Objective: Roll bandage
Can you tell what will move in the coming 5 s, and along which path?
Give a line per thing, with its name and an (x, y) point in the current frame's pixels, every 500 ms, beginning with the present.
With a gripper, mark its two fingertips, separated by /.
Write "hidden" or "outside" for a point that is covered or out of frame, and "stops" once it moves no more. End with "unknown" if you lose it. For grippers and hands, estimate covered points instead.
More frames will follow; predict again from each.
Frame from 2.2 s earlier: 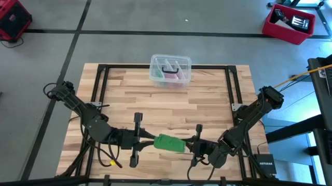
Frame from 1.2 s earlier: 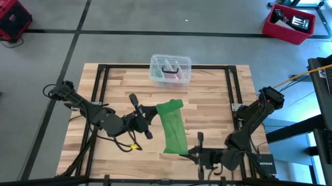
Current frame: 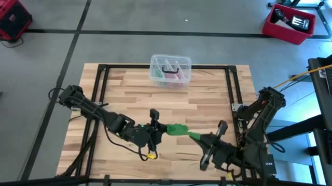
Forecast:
green bandage: (181, 131) (180, 133) (177, 140) (174, 147) (174, 143) (172, 141) (173, 141) (175, 141) (175, 140) (175, 142) (175, 143)
robot's left gripper: (169, 126)/(169, 127) (167, 143)/(166, 144) (166, 155)/(166, 156) (165, 154)/(165, 154) (166, 142)/(166, 142) (165, 143)/(165, 144) (165, 142)/(165, 143) (167, 143)/(167, 143) stops
robot's right gripper: (190, 136)/(190, 136) (192, 116)/(192, 115) (179, 116)/(179, 116) (175, 134)/(175, 134) (175, 142)/(175, 141) (177, 140)/(177, 132) (183, 133)/(183, 124) (188, 141)/(188, 131) (180, 136)/(180, 126) (184, 137)/(185, 127) (177, 140)/(176, 130)

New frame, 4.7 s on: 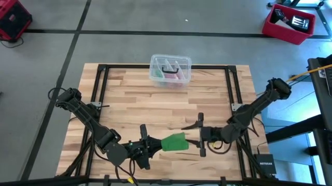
green bandage: (175, 143) (175, 143) (177, 145) (176, 150) (174, 146) (176, 135) (180, 127) (179, 126) (180, 129) (181, 131) (180, 137)
robot's left gripper: (167, 143)/(167, 143) (167, 145)/(167, 145) (167, 156)/(167, 156) (164, 171)/(164, 172) (165, 154)/(165, 154) (165, 133)/(166, 134) (169, 118)/(169, 118) (167, 114)/(168, 114) (168, 119)/(168, 120) (173, 131)/(173, 132) (172, 142)/(172, 143)
robot's right gripper: (181, 140)/(181, 130) (175, 140)/(175, 132) (180, 119)/(180, 119) (180, 118)/(180, 118) (178, 125)/(178, 125) (183, 134)/(183, 134) (184, 140)/(184, 140) (185, 142)/(185, 142) (185, 141)/(185, 141) (180, 130)/(180, 130) (176, 128)/(176, 128)

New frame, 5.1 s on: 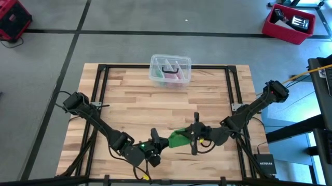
green bandage: (180, 138) (180, 140) (180, 142) (179, 146) (179, 149) (178, 149) (178, 150) (179, 150) (179, 147) (179, 146) (182, 141)
robot's left gripper: (172, 143)/(172, 143) (172, 145)/(172, 145) (173, 146)/(173, 147) (173, 148)/(172, 149) (173, 150)/(173, 150) (173, 150)/(173, 150) (173, 150)/(173, 150) (172, 150)/(172, 150) (173, 146)/(173, 147) (173, 144)/(173, 145) (175, 140)/(175, 140)
robot's right gripper: (176, 130)/(176, 130) (176, 137)/(177, 132) (177, 139)/(179, 132) (177, 144)/(178, 137) (178, 148)/(178, 142) (178, 147)/(179, 143) (177, 145)/(179, 142) (181, 148)/(181, 144) (183, 140)/(182, 135) (189, 146)/(187, 139) (187, 152)/(185, 143)

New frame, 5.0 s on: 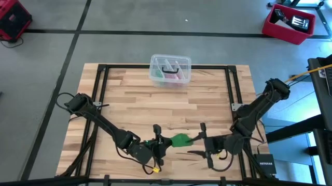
green bandage: (182, 141) (183, 136) (183, 132) (182, 134) (182, 137) stops
robot's left gripper: (175, 140)/(175, 140) (176, 134)/(176, 135) (176, 131)/(176, 132) (177, 134)/(177, 134) (177, 134)/(177, 135) (176, 135)/(176, 136) (170, 140)/(170, 140) (168, 143)/(167, 144) (176, 135)/(176, 136) (175, 133)/(175, 134) (176, 126)/(176, 127)
robot's right gripper: (187, 152)/(185, 143) (183, 146)/(182, 133) (182, 143)/(181, 132) (178, 139)/(178, 129) (178, 143)/(176, 133) (177, 140)/(177, 135) stops

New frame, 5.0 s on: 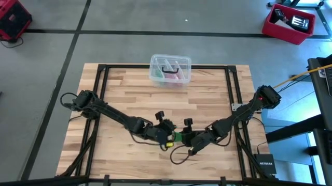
green bandage: (180, 137) (180, 136) (178, 130) (176, 123) (173, 116) (172, 110) (173, 115) (173, 117) stops
robot's left gripper: (176, 126)/(176, 127) (171, 129)/(171, 130) (177, 130)/(177, 130) (163, 132)/(163, 133) (163, 116)/(163, 116) (167, 105)/(167, 106) (170, 109)/(171, 112) (170, 115)/(170, 117) (169, 115)/(170, 117) (173, 113)/(173, 115) (168, 119)/(169, 121)
robot's right gripper: (177, 138)/(177, 134) (178, 138)/(177, 133) (177, 137)/(177, 132) (177, 134)/(177, 129) (174, 119)/(174, 115) (171, 111)/(171, 105) (175, 111)/(175, 103) (182, 120)/(180, 114) (180, 117)/(179, 111) stops

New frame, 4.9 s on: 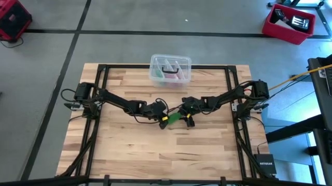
robot's right gripper: (179, 119)/(178, 113) (179, 119)/(178, 113) (178, 119)/(177, 113) (175, 117)/(174, 110) (176, 119)/(174, 113) (176, 119)/(174, 112) (176, 118)/(174, 112) (173, 120)/(171, 113) stops

